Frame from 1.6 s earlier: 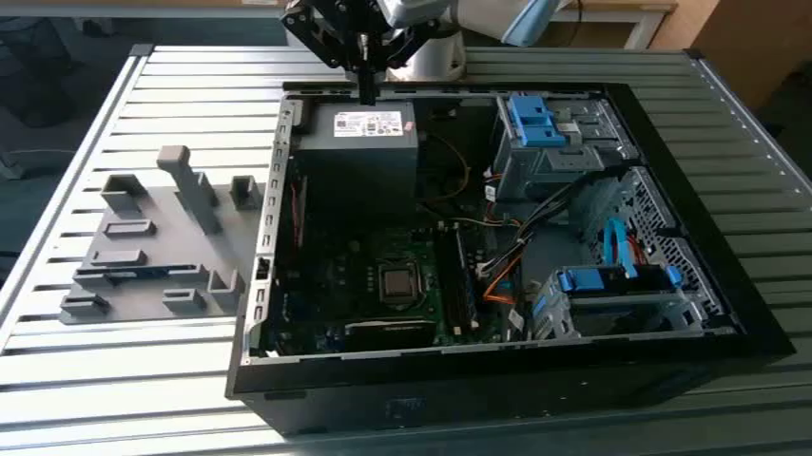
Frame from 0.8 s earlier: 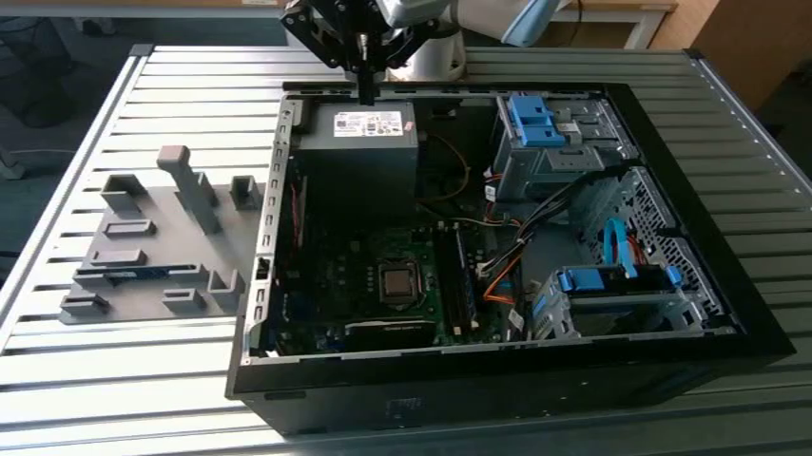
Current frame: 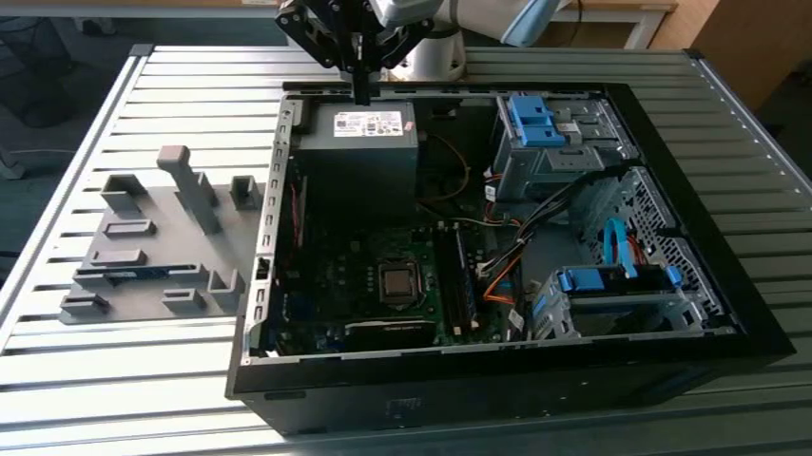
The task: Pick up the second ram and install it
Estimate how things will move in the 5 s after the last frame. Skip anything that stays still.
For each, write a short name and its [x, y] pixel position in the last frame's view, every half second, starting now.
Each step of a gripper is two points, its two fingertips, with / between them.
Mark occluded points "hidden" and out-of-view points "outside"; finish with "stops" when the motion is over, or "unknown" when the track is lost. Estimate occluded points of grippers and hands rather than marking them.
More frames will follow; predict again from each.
gripper: [365, 104]/[364, 104] [363, 104]/[363, 104] [362, 105]/[361, 105] [360, 105]/[360, 105] [359, 105]/[359, 105] [358, 105]/[358, 105] [357, 105]/[357, 105] [351, 106]/[351, 106] stops

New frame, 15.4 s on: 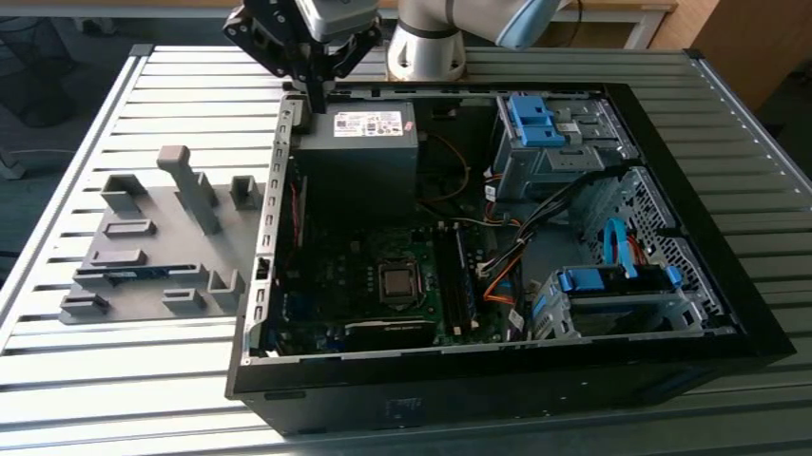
gripper: [323, 112]/[322, 112] [319, 112]/[319, 112] [316, 113]/[315, 113] [313, 113]/[312, 113] [311, 113]/[310, 113] [309, 114]/[308, 113] [307, 114]/[307, 114] [306, 114]/[305, 114] stops

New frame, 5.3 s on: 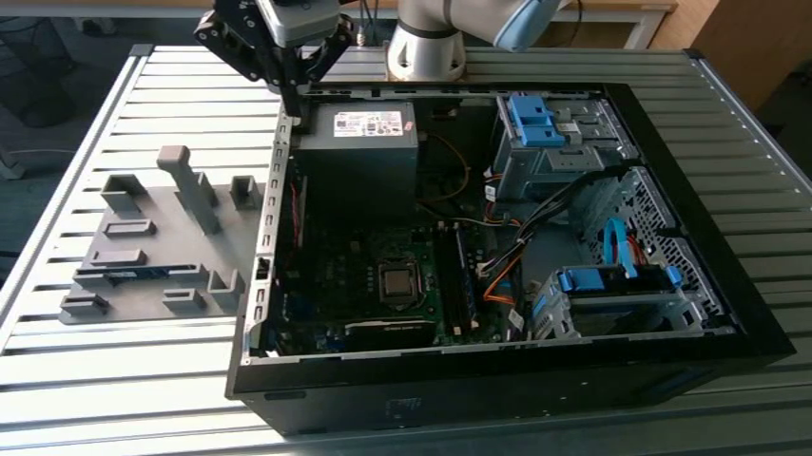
gripper: [299, 115]/[299, 115] [298, 115]/[297, 115] [296, 116]/[295, 116] [294, 116]/[293, 116] [292, 116]/[292, 116] [290, 117]/[289, 117] [286, 117]/[286, 117] [284, 117]/[283, 117] [281, 118]/[280, 118] stops

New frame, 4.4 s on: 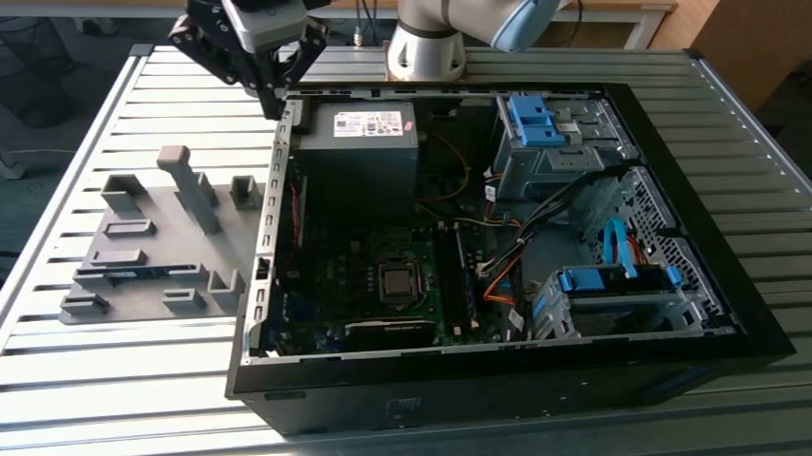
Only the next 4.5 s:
gripper: [279, 118]/[278, 118] [276, 118]/[276, 118] [274, 119]/[273, 119] [272, 119]/[271, 119] [270, 120]/[269, 120] [267, 121]/[267, 121] [265, 121]/[264, 121] [262, 122]/[262, 122] stops

